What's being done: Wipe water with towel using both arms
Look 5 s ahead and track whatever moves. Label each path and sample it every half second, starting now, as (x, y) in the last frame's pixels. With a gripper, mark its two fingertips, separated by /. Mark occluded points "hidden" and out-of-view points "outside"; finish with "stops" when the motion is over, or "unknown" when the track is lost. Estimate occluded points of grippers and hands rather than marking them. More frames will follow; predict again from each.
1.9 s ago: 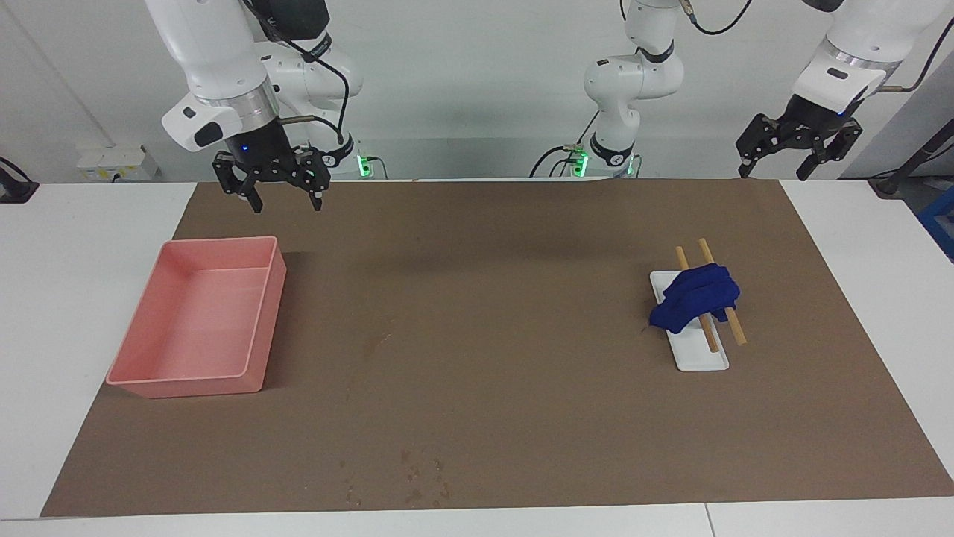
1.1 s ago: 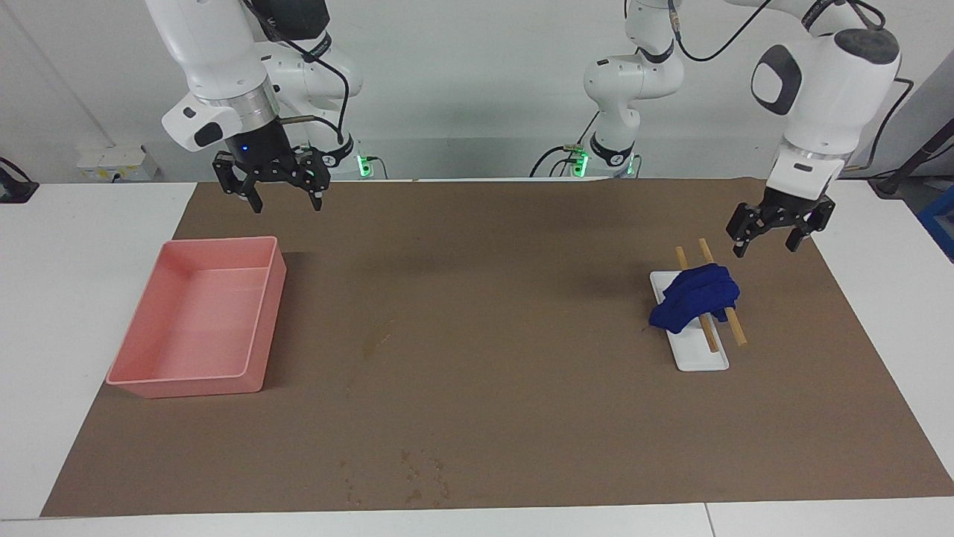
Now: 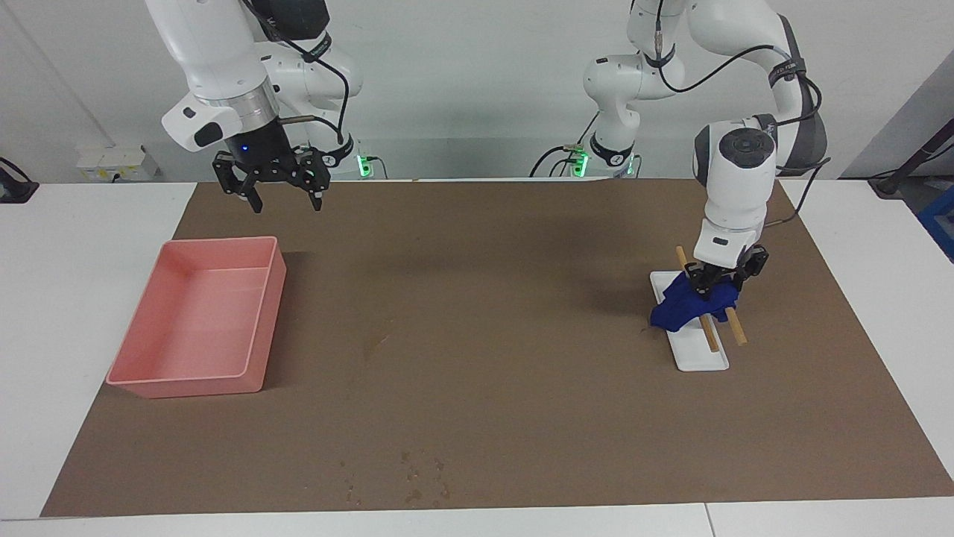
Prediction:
dark blue towel: (695, 298) (699, 298) (702, 288) (646, 266) (578, 243) (526, 222) (493, 210) (498, 203) (502, 203) (501, 203) (482, 211)
robot's left gripper: (707, 298)/(737, 289) (722, 294)/(731, 292) (718, 278)/(726, 275) (673, 253)/(673, 247) (607, 230)/(605, 222) (541, 207)/(541, 201) (511, 197)/(512, 190) (508, 184)/(509, 177) (509, 180)/(510, 174) (509, 180)/(511, 174) (537, 205)/(545, 179)
robot's right gripper: (262, 209)/(317, 207) (264, 211)/(319, 204) (274, 217)/(326, 195) (290, 216)/(333, 186) (357, 209)/(385, 173) (437, 200)/(454, 167) (480, 191)/(492, 161) (483, 206)/(496, 177) (489, 205)/(494, 193) (490, 203)/(492, 197) (483, 207)/(486, 201)

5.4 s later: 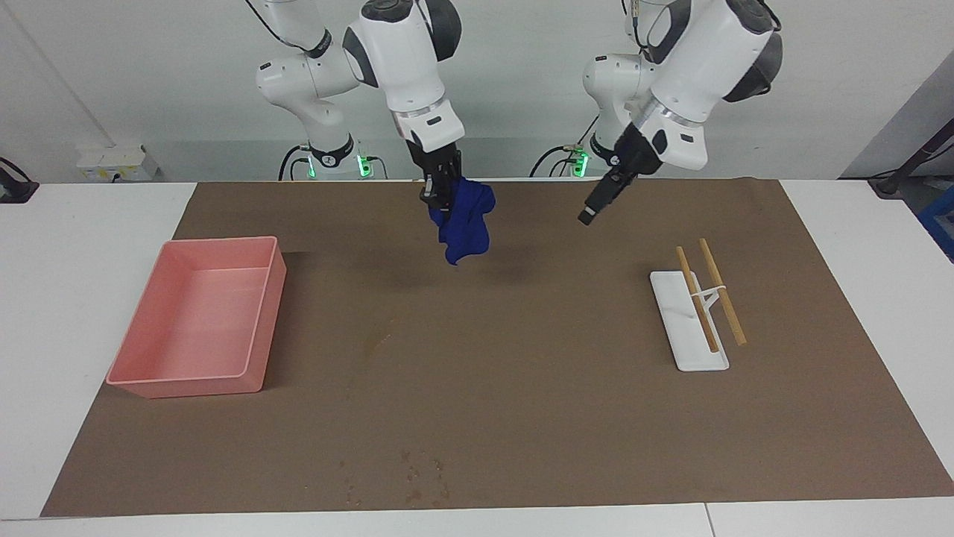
dark blue towel: (464, 219) (406, 260) (386, 303) (387, 335) (387, 349) (392, 348) (405, 341) (410, 338) (406, 334) (401, 329) (392, 331)
robot's left gripper: (584, 222)/(603, 202) (662, 230)/(701, 223) (682, 203)/(730, 201) stops
robot's right gripper: (454, 217)/(457, 211) (379, 250)/(383, 244) (369, 304)/(373, 298) (369, 338)/(372, 332) (373, 356)/(377, 350) (372, 358)/(376, 352) (396, 342)/(402, 337) (402, 332)/(409, 328) (393, 326)/(400, 322) (381, 317)/(388, 313) (372, 319)/(378, 315)

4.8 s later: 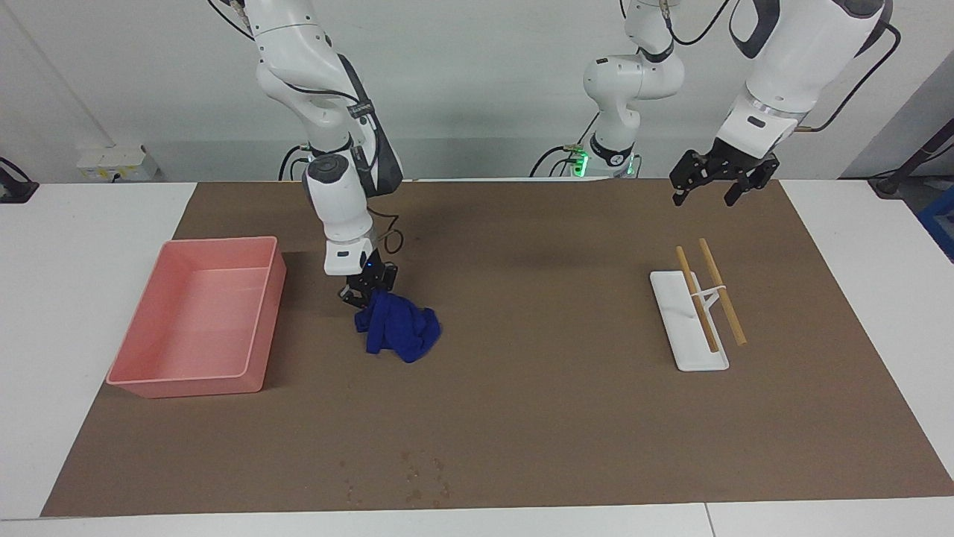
dark blue towel: (398, 325) (377, 344) (357, 362) (322, 348) (289, 299) (244, 242) (200, 235) (179, 251) (207, 279) (221, 293) (231, 310)
robot's right gripper: (376, 315)/(383, 311) (342, 348)/(348, 343) (319, 376)/(324, 370) (290, 352)/(296, 346) (265, 298)/(271, 292) (213, 238)/(220, 232) (163, 230)/(170, 224) (143, 251)/(150, 245) (184, 281)/(190, 275) (203, 301)/(209, 295) (195, 310)/(219, 286)

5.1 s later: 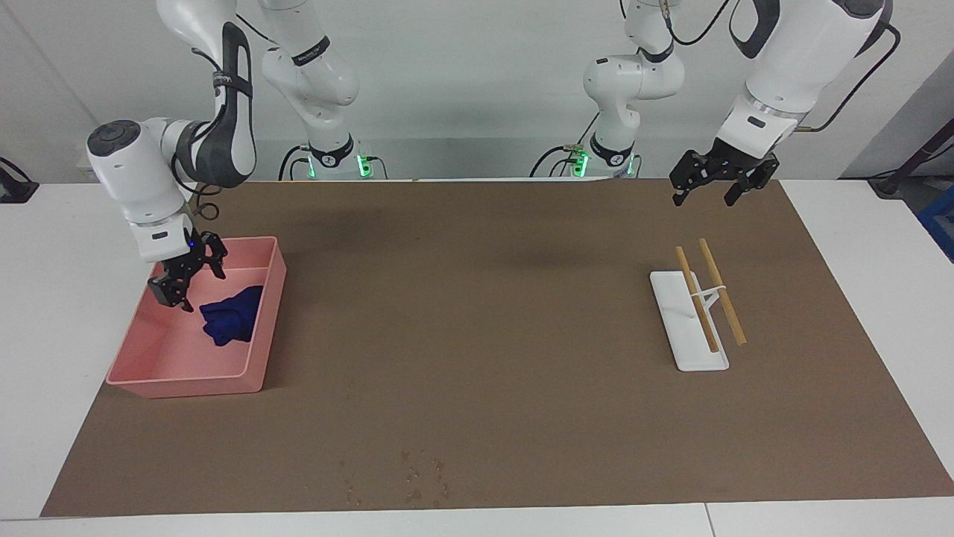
robot's right gripper: (191, 311)/(220, 282) (200, 293)/(238, 263) (243, 241)/(288, 216) (263, 180)/(313, 164) (258, 172)/(310, 160) (254, 188)/(306, 178) (249, 201)/(302, 191) (238, 204)/(291, 196) (231, 204)/(285, 198) (231, 203)/(286, 198) (219, 207)/(276, 204)

